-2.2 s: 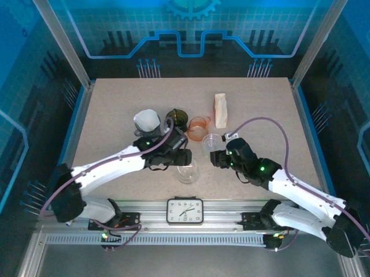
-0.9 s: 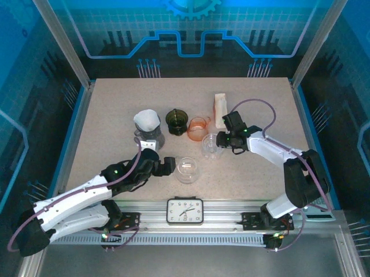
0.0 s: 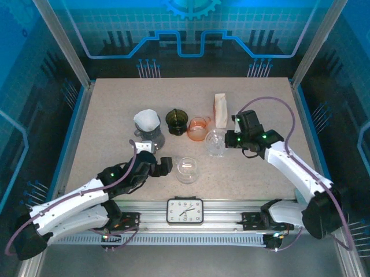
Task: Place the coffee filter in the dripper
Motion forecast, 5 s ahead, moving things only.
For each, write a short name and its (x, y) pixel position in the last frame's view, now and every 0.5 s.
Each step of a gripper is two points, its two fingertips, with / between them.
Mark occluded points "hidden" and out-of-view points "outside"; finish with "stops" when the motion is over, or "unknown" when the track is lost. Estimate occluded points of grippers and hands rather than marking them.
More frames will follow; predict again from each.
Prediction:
clear plastic dripper: (217, 143) (193, 153) (186, 159) stops
robot's left gripper: (148, 160)/(169, 160) (143, 160)/(163, 159) stops
robot's right gripper: (227, 139)/(228, 139) (202, 146)/(203, 146) (194, 152)/(195, 152) (191, 153)/(196, 151) (193, 147)/(204, 144) (213, 117)/(223, 118) (212, 107)/(218, 108) (214, 106)/(218, 107) (215, 108)/(218, 109) stops

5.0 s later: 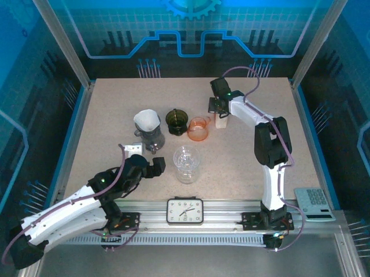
white paper coffee filter: hidden (222, 117) (223, 119) (222, 123) (205, 144) (198, 151) (191, 154) stops
robot's left gripper: (141, 160)/(161, 159) (141, 160)/(161, 159) (140, 160)/(160, 159) (140, 161)/(160, 160) (144, 161)/(165, 161) (147, 163)/(167, 163) (148, 164)/(168, 164) (149, 164)/(168, 165) (151, 161)/(170, 161) (161, 152)/(178, 154) (165, 155)/(177, 157)
robot's right gripper: (217, 108)/(217, 108) (220, 111)/(220, 111) (221, 114)/(221, 114) (222, 124)/(223, 124) (208, 145)/(208, 145) (197, 152)/(197, 151) (188, 156)/(188, 156) (187, 162)/(187, 162) (183, 163)/(192, 154) (190, 149)/(201, 141) (193, 145)/(197, 143)

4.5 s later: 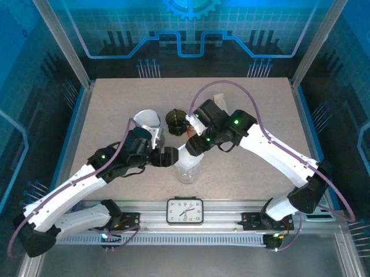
robot's left gripper: (161, 152)/(177, 154) (164, 155)/(177, 157) (164, 159)/(175, 159) stops
robot's right gripper: (190, 149)/(200, 141) (193, 145)/(197, 142) (192, 148)/(195, 145) (188, 154)/(198, 145) (192, 151)/(200, 144) (195, 149)/(196, 149) (195, 151)/(195, 150) (195, 150)/(196, 150) (194, 151)/(197, 149) (188, 156)/(199, 148) (187, 159)/(198, 151)

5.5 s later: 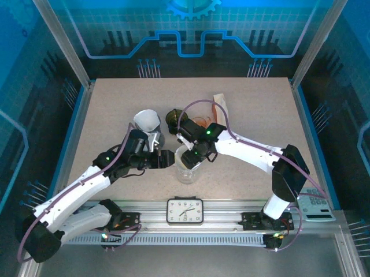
robot's right gripper: (189, 163)/(199, 154) (189, 163)/(199, 154) (188, 163)/(199, 154) (188, 163)/(199, 154) (188, 162)/(198, 154) (188, 154)/(200, 145) (196, 156)/(205, 150) (198, 157)/(205, 152) (192, 157)/(204, 148) (186, 159)/(198, 150) (186, 162)/(197, 153)

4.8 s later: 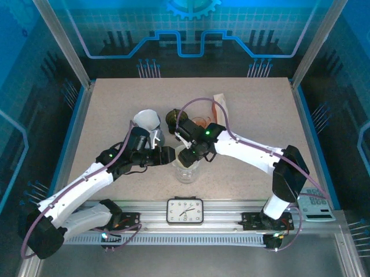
clear plastic dripper: (187, 159) (187, 159) (187, 159) (187, 159) (187, 159) (187, 159) (187, 159) (187, 159) (187, 159) (182, 158) (170, 154)
clear glass carafe: (187, 170) (187, 170) (187, 170) (187, 170) (187, 170) (187, 170) (187, 170) (187, 170) (187, 170) (183, 169) (171, 166)
white paper coffee filter: (186, 158) (186, 158) (186, 158) (186, 158) (186, 157) (186, 157) (186, 157) (186, 157) (186, 157) (181, 156) (169, 152)
robot's left gripper: (166, 157)/(176, 155) (168, 156)/(176, 155) (170, 156)/(174, 155) (170, 156)/(175, 155) (170, 156)/(175, 155) (169, 157)/(176, 155) (165, 157)/(176, 155) (150, 148)/(166, 146) (141, 160)/(158, 155) (140, 160)/(157, 155) (132, 158)/(149, 152)
robot's right gripper: (186, 161)/(197, 152) (186, 162)/(197, 153) (185, 161)/(197, 152) (192, 153)/(202, 147) (195, 155)/(201, 151) (192, 156)/(204, 148) (193, 153)/(207, 144) (211, 145)/(225, 141) (206, 172)/(212, 172) (195, 174)/(199, 174) (182, 169)/(186, 169)

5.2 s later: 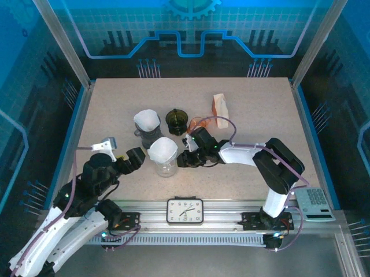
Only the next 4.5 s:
orange glass pitcher: (198, 129) (198, 129) (198, 129) (198, 129) (198, 130) (206, 145) (205, 158) (204, 163) stops
robot's right gripper: (177, 165)/(181, 165) (182, 162)/(190, 161) (197, 124)/(208, 124) (200, 125)/(209, 126) (206, 126)/(209, 126) (217, 137)/(218, 137) (212, 156)/(214, 154) (205, 151)/(216, 146) (185, 119)/(197, 119) (183, 121)/(191, 123)

